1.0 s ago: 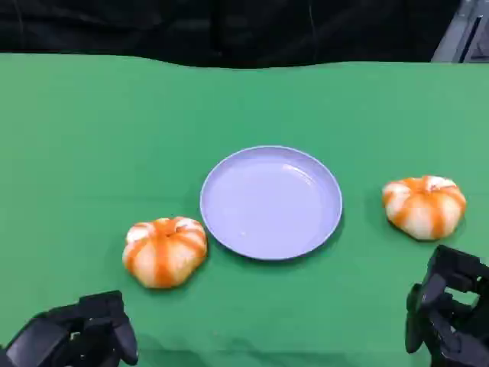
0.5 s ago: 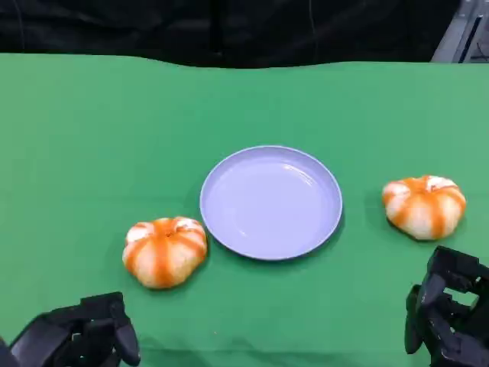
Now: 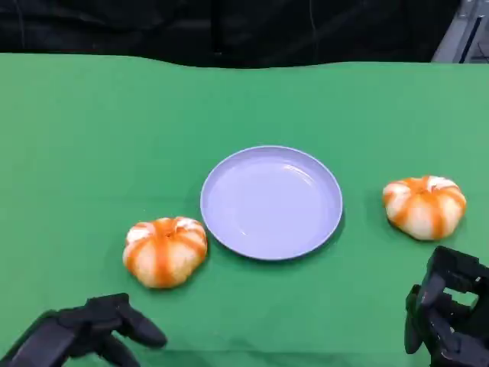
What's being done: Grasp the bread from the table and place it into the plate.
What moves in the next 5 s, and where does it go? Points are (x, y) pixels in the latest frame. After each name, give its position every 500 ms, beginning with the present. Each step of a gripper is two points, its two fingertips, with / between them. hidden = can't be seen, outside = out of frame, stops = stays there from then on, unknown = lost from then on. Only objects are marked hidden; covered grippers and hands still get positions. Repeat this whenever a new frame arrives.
orange-striped bread bun: (165, 252) (165, 252) (165, 252) (165, 252) (164, 251) (163, 248) (175, 240) (218, 212) (260, 183) (285, 170) (284, 180)
left gripper: (135, 365)/(162, 341) (148, 341)/(163, 296) (160, 316)/(165, 251) (171, 298)/(167, 217) (177, 303)/(172, 224) (175, 290)/(169, 223) (181, 274)/(185, 225) (221, 246)/(226, 197) (262, 218)/(267, 169) (283, 204)/(292, 155) (273, 212)/(291, 159)
right gripper: (439, 360)/(411, 349) (436, 361)/(408, 351) (433, 362)/(406, 352) (431, 363)/(403, 353) (429, 365)/(402, 356) (430, 365)/(403, 360) (430, 365)/(403, 361) (429, 365)/(401, 363) (427, 365)/(400, 364) stops

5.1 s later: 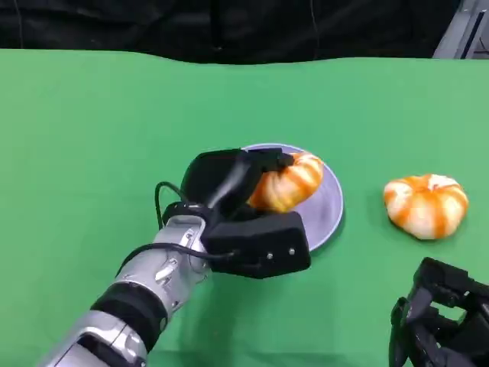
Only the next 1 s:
orange-striped bread bun: (284, 182) (286, 196) (289, 211)
left gripper: (271, 214)/(290, 160) (258, 217)/(278, 172) (244, 219)/(266, 184)

